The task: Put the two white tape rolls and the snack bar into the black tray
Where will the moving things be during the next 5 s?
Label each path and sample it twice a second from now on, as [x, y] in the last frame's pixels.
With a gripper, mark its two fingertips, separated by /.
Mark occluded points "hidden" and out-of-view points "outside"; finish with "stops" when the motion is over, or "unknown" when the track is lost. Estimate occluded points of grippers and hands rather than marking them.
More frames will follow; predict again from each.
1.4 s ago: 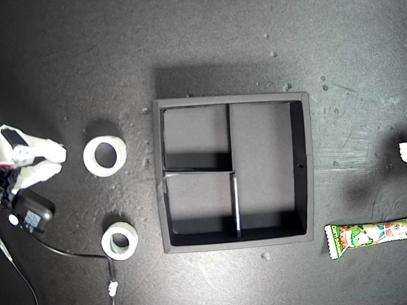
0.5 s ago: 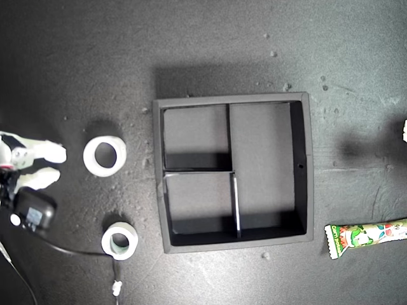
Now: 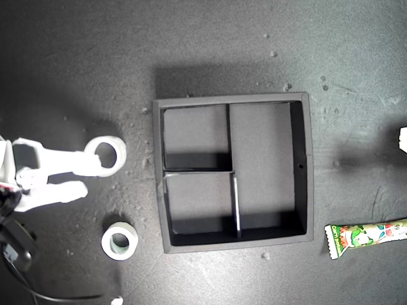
larger white tape roll: [105, 156] [105, 155] [105, 153] [112, 151] [146, 145] [181, 140] [200, 136] [197, 138] [195, 139] stops
green wrapped snack bar: [385, 233] [385, 233] [385, 233] [385, 233] [385, 233] [385, 233] [386, 232] [389, 229] [391, 226] [383, 206] [379, 166]
robot's left gripper: [95, 189]/[102, 176] [96, 183]/[107, 169] [94, 175]/[104, 163] [103, 172]/[104, 170] [145, 176]/[147, 175] [178, 159]/[179, 157] [183, 159]/[195, 147] [155, 159]/[166, 141] [92, 211]/[102, 195] [90, 239]/[101, 226] [87, 246]/[97, 234]
robot's right gripper: [400, 149]/[400, 149] [400, 149]/[400, 149] [395, 153]/[395, 153] [386, 145]/[386, 145] [387, 144]/[387, 144] [374, 223]/[372, 215] [385, 265]/[381, 237] [389, 257]/[392, 228] [383, 235]/[383, 232] [394, 218]/[396, 215] [385, 181]/[386, 179]

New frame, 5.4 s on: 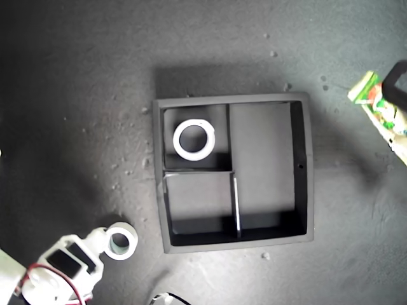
smaller white tape roll: [120, 241] [121, 238] [123, 235] [122, 230] [118, 224] [116, 222] [113, 221] [101, 217] [105, 221] [127, 227] [175, 224]
green wrapped snack bar: [392, 128] [372, 133] [354, 136] [353, 140] [353, 146] [352, 147] [352, 146] [358, 133] [371, 118] [369, 87] [354, 98]
robot's left gripper: [86, 253]/[96, 243] [97, 270]/[108, 262] [108, 262]/[119, 252] [111, 258]/[123, 247] [103, 251]/[114, 239] [90, 245]/[100, 233] [95, 245]/[105, 233] [93, 225]/[95, 222] [83, 232]/[84, 230] [114, 237]/[116, 235] [163, 235]/[165, 234]
robot's right gripper: [399, 141]/[400, 140] [355, 103]/[356, 102] [348, 151]/[349, 149] [348, 155]/[349, 152] [347, 160]/[349, 158] [348, 160]/[349, 158] [348, 160]/[350, 158] [362, 137]/[363, 135] [363, 122]/[365, 121] [375, 92]/[376, 91] [354, 103]/[354, 101]

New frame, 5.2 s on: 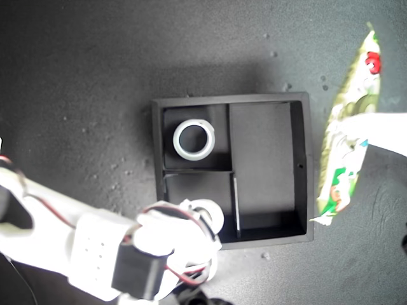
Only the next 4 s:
smaller white tape roll: [203, 219] [196, 202] [182, 193] [177, 189] stops
green wrapped snack bar: [348, 128] [330, 129] [289, 154] [271, 169] stops
robot's left gripper: [189, 233]/[191, 232] [184, 219]/[186, 217] [177, 223]/[192, 206] [99, 183]/[100, 182] [67, 187]/[68, 187] [64, 183]/[64, 183] [70, 182]/[70, 181] [65, 178]/[65, 177] [52, 173]/[53, 173]
robot's right gripper: [342, 132]/[341, 131] [321, 138]/[321, 138] [272, 153]/[271, 152] [282, 188]/[258, 188] [335, 200]/[335, 200] outside [402, 159]/[402, 159] [395, 153]/[395, 153] [405, 151]/[405, 151]

